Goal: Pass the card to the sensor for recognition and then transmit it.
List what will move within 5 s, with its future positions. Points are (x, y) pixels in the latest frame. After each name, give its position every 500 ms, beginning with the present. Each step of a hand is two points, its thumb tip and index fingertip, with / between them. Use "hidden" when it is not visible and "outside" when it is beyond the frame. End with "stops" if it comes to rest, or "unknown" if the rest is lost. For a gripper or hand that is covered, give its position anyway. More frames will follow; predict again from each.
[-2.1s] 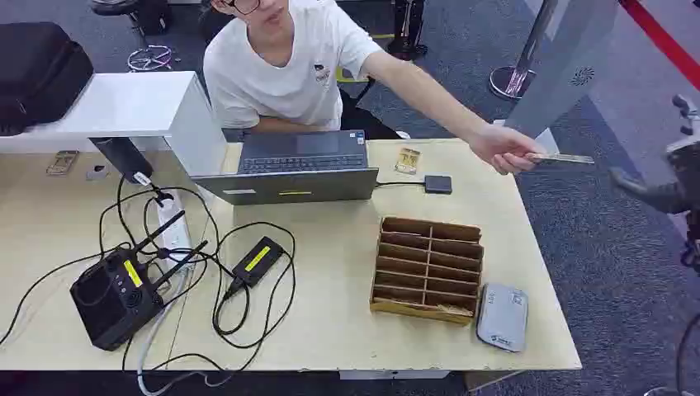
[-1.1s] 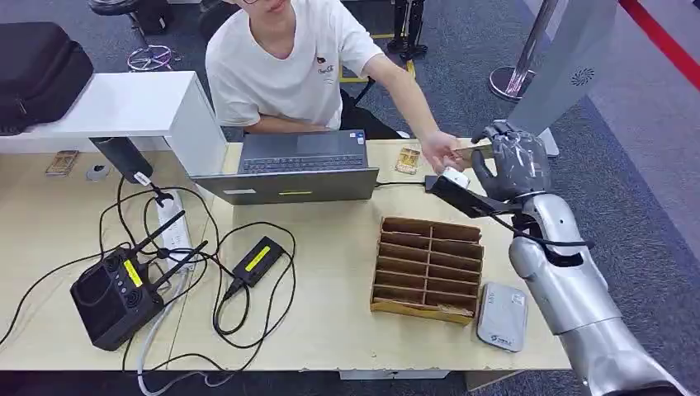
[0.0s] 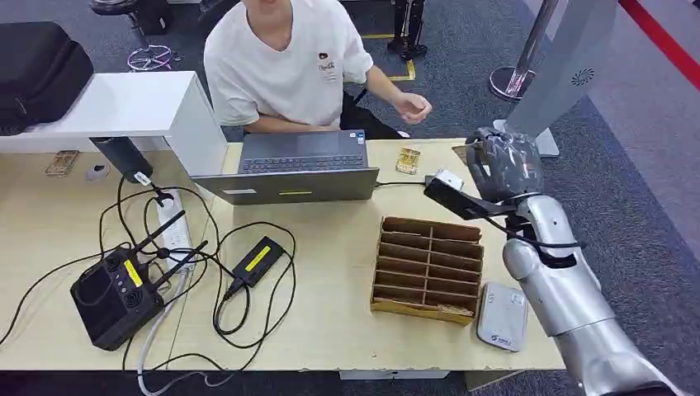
first gold card: (473, 154) (525, 221) (577, 287) (614, 339) (591, 331) (546, 318) (518, 326) (537, 323) (535, 323) (533, 323) (549, 275)
dark smartphone: hidden hidden hidden (352, 114) (343, 113) (354, 117) (332, 121) (326, 124) stops
robot hand: (470, 150)/(469, 140) (525, 219)/(524, 208) (580, 289)/(579, 276) (619, 343)/(620, 329) (590, 334)/(605, 324) (547, 319)/(548, 305) (518, 326)/(520, 313) (538, 323)/(537, 311) (534, 322)/(534, 310) (529, 322)/(530, 310) (548, 275)/(551, 263)
human hand on the right: (422, 105)/(427, 112) (413, 114)/(422, 117) (404, 122)/(418, 123) (395, 131)/(412, 130) (383, 138)/(398, 138) (401, 131)/(412, 135) stops
human hand on the left: outside outside outside (344, 107)/(348, 122) (332, 108)/(336, 123) (345, 116)/(351, 127) (322, 124)/(325, 132) (325, 128)/(319, 133) stops

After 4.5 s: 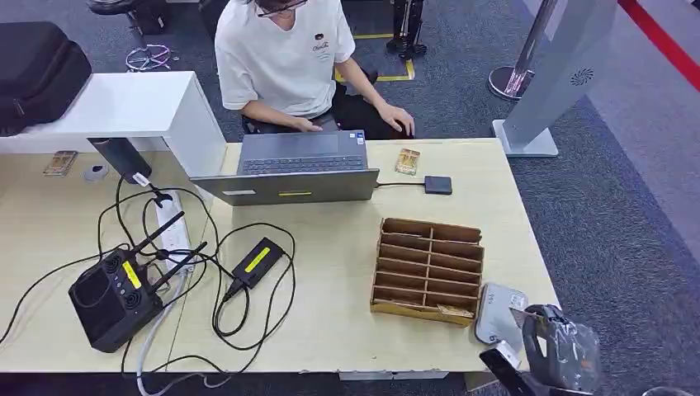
first gold card: (533, 323) (549, 275) (565, 228) (513, 109) (432, 85) (403, 112) (406, 148) (407, 157) stops
robot hand: (529, 322)/(530, 310) (548, 275)/(551, 263) (567, 228)/(572, 217) (513, 110)/(515, 92) (434, 87)/(434, 68) (407, 117)/(402, 88) (404, 159)/(405, 99) (422, 227)/(440, 162) (445, 301)/(483, 238) (453, 351)/(499, 289) (446, 357)/(482, 294)
human hand on the right: (399, 129)/(409, 135) (398, 130)/(408, 135) (397, 131)/(407, 136) (392, 114)/(393, 126) (391, 94)/(382, 113) (399, 109)/(398, 122) (403, 137)/(410, 144) (400, 150)/(411, 156) (395, 160)/(410, 166) (394, 167)/(409, 172) (395, 167)/(409, 171)
human hand on the left: (320, 128)/(315, 133) (322, 124)/(315, 132) (324, 120)/(315, 131) (318, 124)/(311, 133) (309, 130)/(305, 135) stops

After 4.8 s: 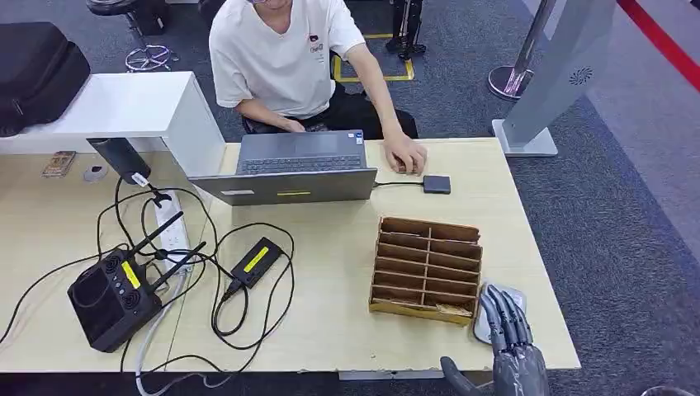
robot hand: (445, 360)/(483, 296) (447, 353)/(481, 291) (449, 346)/(478, 286) (451, 339)/(476, 281) (445, 339)/(470, 281) (439, 340)/(463, 282) (433, 340)/(457, 282) (434, 333)/(463, 275) (439, 331)/(463, 278) (447, 325)/(458, 296) (456, 313)/(457, 303)

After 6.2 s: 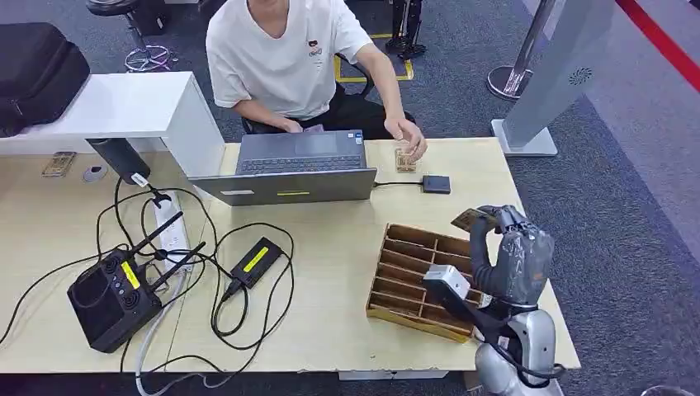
second gold card: (474, 221) (444, 171) (415, 122) (410, 138) (410, 159) stops
robot hand: (479, 223)/(485, 210) (459, 175)/(465, 139) (439, 128)/(446, 69) (501, 124)/(516, 48) (550, 128)/(571, 44) outside outside outside outside outside outside
human hand on the right: (398, 137)/(409, 152) (406, 120)/(412, 132) (414, 103)/(414, 112) (404, 128)/(418, 135) (397, 150)/(420, 157) (398, 154)/(420, 160) (398, 158)/(419, 163) (394, 159)/(414, 161) (378, 148)/(395, 153) (329, 128)/(341, 137) (318, 130)/(334, 138)

